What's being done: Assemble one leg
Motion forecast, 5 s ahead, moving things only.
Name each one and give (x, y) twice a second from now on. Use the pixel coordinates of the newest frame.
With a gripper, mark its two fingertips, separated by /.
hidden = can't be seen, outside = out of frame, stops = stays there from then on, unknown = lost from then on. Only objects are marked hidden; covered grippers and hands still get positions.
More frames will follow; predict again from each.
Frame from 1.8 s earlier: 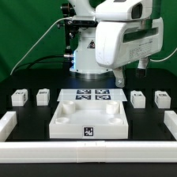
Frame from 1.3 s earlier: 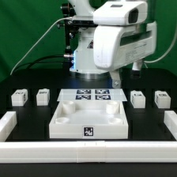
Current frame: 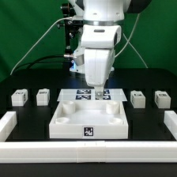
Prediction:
white square tabletop: (89, 119) (89, 119) (89, 119) (89, 119) (89, 119) (92, 120) (93, 120) (100, 123) (124, 129) (129, 130) (136, 130)
gripper: (100, 96)/(104, 86) (100, 102)/(100, 91) (97, 106)/(98, 94) (97, 110)/(95, 98) (95, 112)/(94, 101) (94, 107)/(94, 106) (94, 107)/(94, 106) (102, 110)/(102, 108) (125, 116)/(125, 115) (127, 117)/(127, 115) (134, 117)/(133, 116)

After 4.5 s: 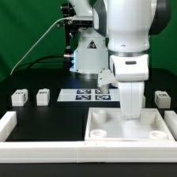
white square tabletop: (129, 130) (136, 130) (138, 131) stops
gripper: (127, 117)/(127, 115) (134, 117)/(133, 116) (135, 115)/(134, 108) (138, 101)/(143, 92) (138, 101)/(143, 92) (135, 101)/(146, 92) (135, 97)/(161, 93) (151, 98)/(175, 94) (151, 98)/(175, 95) (157, 99)/outside (152, 97)/(175, 95)

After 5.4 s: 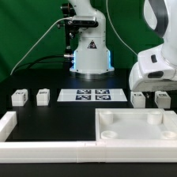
white table leg with tags: (163, 99) (163, 99) (163, 99) (163, 99) (162, 99) (162, 98) (158, 80) (157, 72) (162, 83) (163, 81) (160, 85)
gripper: (153, 97)/outside (154, 100)/outside (152, 101)/(175, 100) (151, 102)/(174, 101) (157, 102)/(168, 101) (157, 102)/(168, 101) (154, 83)/(165, 83) (152, 74)/(164, 73) (155, 82)/(167, 81) (157, 81)/(169, 79) (147, 87)/(160, 84)

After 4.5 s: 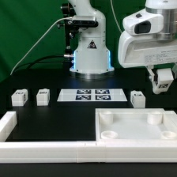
white table leg with tags: (163, 81) (160, 85) (158, 90) (157, 93) (155, 97) (157, 99) (161, 99) (175, 101) (171, 103) (167, 105) (165, 107)
gripper: (157, 81)/(169, 79) (147, 87)/(160, 84) (151, 88)/(165, 85) (144, 93)/(158, 91) (148, 93)/(162, 91) (153, 96)/(168, 94) (153, 96)/(168, 94) (168, 96)/outside (162, 99)/(175, 97) (156, 103)/(171, 101) (158, 103)/(173, 101)

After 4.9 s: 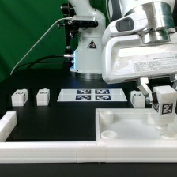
white table leg with tags: (164, 107) (168, 109) (173, 111) (171, 115) (171, 117) stops
gripper: (156, 103)/(171, 101) (161, 105)/(175, 103) (165, 106)/outside (163, 112)/outside (161, 113)/(175, 111) (148, 112)/outside (148, 103)/outside (152, 104)/outside (155, 104)/outside (152, 110)/outside (158, 109)/outside

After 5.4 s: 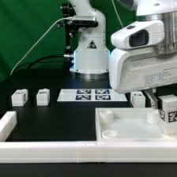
gripper: (160, 109)/(175, 105) (161, 107)/outside (166, 106)/outside (162, 105)/outside (156, 109)/outside (157, 113)/outside (163, 112)/outside (163, 112)/outside (163, 111)/outside (170, 109)/outside (167, 108)/outside

